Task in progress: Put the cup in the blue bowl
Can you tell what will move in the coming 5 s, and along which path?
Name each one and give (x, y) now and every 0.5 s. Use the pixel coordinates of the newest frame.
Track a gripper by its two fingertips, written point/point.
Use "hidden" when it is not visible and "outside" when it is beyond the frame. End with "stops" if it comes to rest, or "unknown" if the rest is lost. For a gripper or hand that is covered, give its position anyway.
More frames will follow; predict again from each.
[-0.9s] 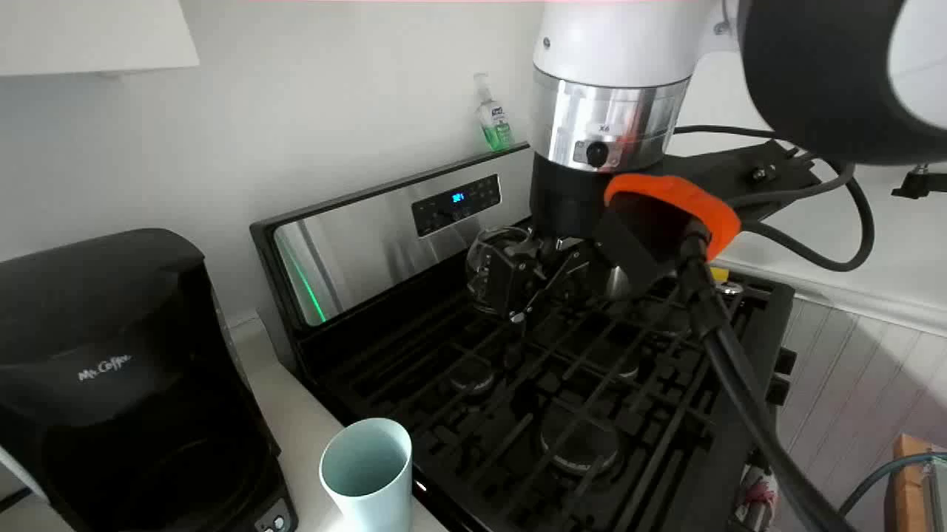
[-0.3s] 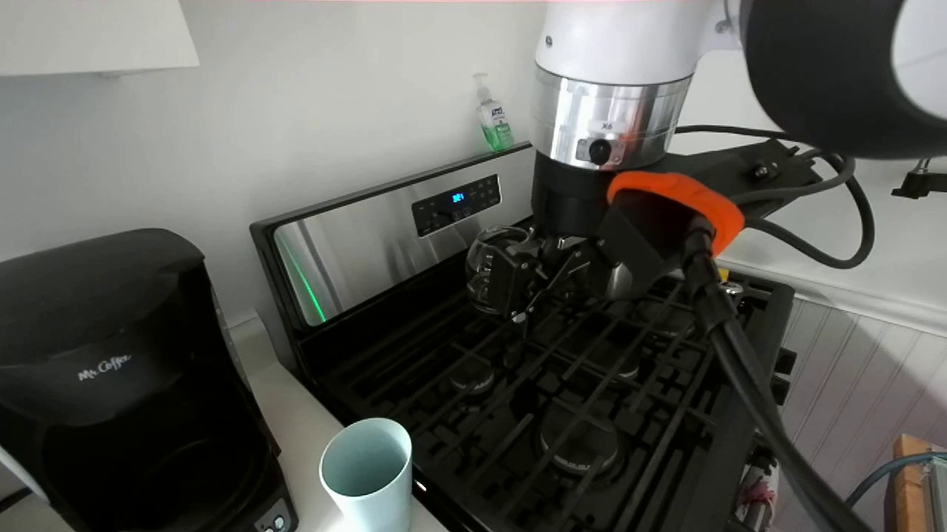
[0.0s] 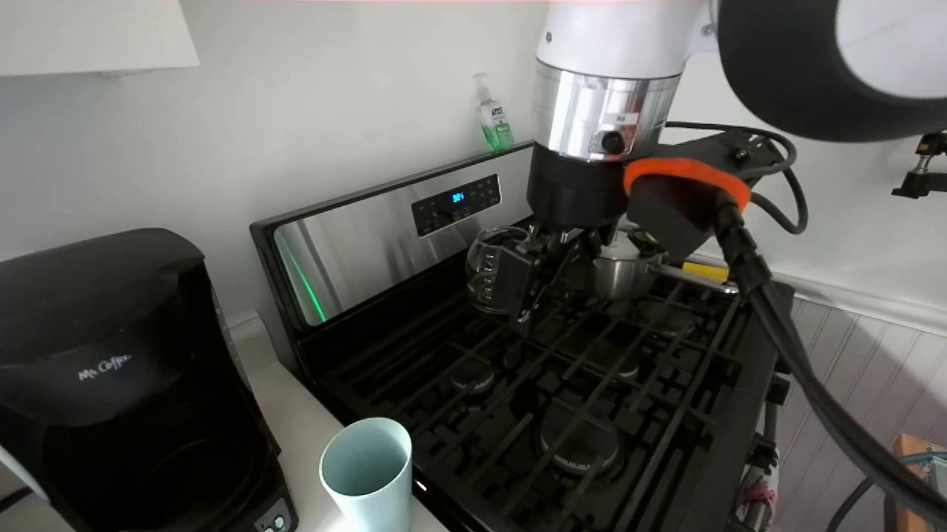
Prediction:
light blue cup: (370, 480) (370, 480) (370, 480) (370, 480) (370, 480) (370, 480) (370, 480) (362, 492) (352, 489) (356, 515) (365, 529)
gripper: (573, 283)/(522, 326) (521, 287)/(493, 330) (498, 315)/(472, 362) (454, 333)/(419, 378) (419, 368)/(380, 417) (414, 413)/(383, 460) (408, 439)/(398, 457) (396, 458)/(394, 461) (384, 437)/(382, 441) (388, 455)/(386, 460) (386, 496)/(384, 502)

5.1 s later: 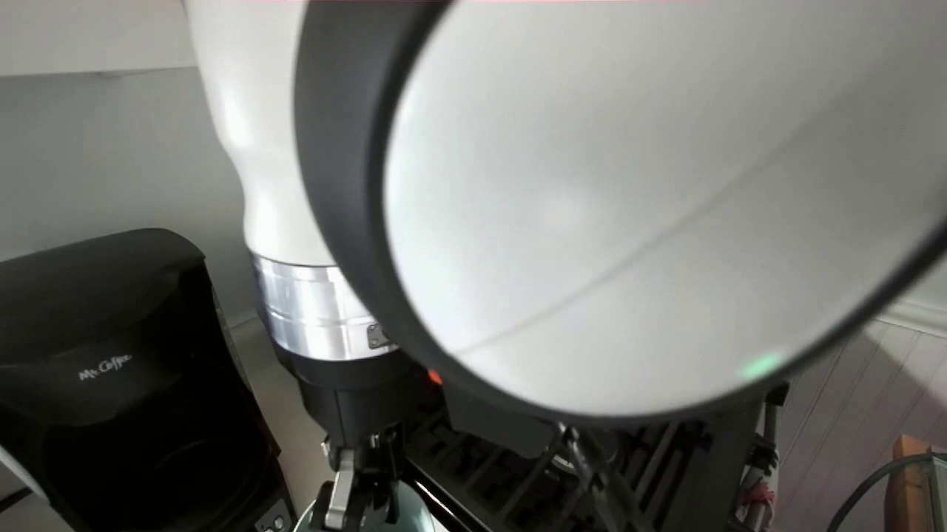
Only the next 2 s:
gripper: (387, 501)/(385, 507) outside outside outside outside

